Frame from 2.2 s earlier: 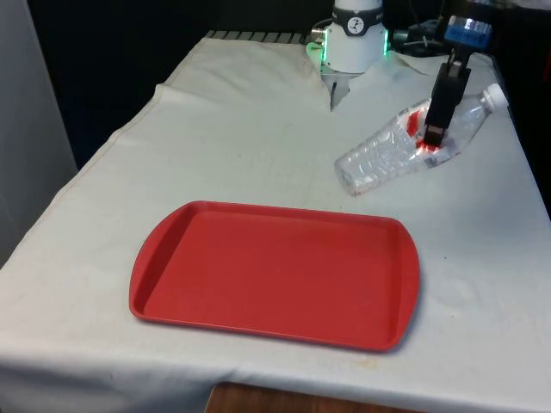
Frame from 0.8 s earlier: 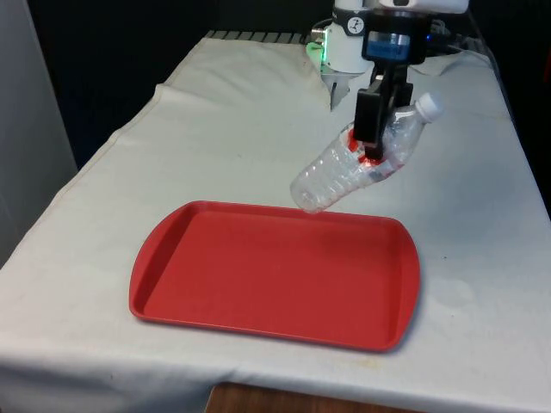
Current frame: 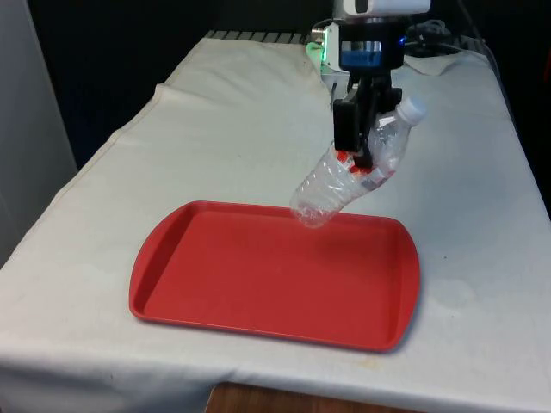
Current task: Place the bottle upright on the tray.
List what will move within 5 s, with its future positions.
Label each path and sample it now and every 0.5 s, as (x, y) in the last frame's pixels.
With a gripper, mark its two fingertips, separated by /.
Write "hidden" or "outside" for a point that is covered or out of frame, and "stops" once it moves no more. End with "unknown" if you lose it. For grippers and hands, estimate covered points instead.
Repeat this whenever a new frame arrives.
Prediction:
clear plastic bottle with white cap: (355, 165) (346, 168) (345, 170) (351, 177) (347, 190) (339, 199) (330, 195) (321, 195) stops
black two-finger gripper: (363, 167)/(374, 154) (354, 169)/(365, 156) (351, 170)/(364, 158) (359, 178)/(371, 166) (355, 189)/(367, 176) (347, 197)/(360, 184) (337, 194)/(350, 181) (326, 192)/(339, 179) (321, 195)/(334, 181) stops

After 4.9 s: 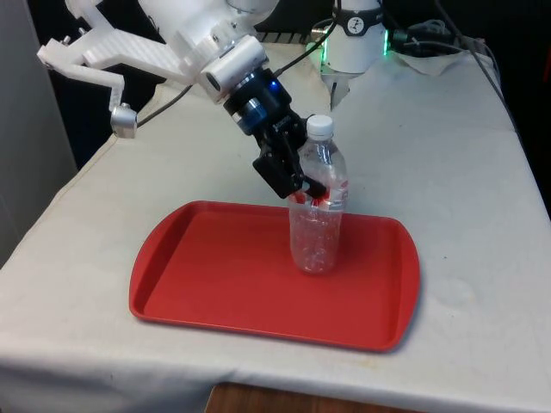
black two-finger gripper: (320, 194)/(333, 180) (321, 193)/(334, 179) (309, 203)/(339, 169) (303, 199)/(334, 165) (286, 190)/(319, 156) (270, 176)/(304, 143) (262, 153)/(298, 124) (254, 130)/(292, 104) (248, 103)/(289, 81) (251, 71)/(291, 53) (260, 41)/(298, 26)

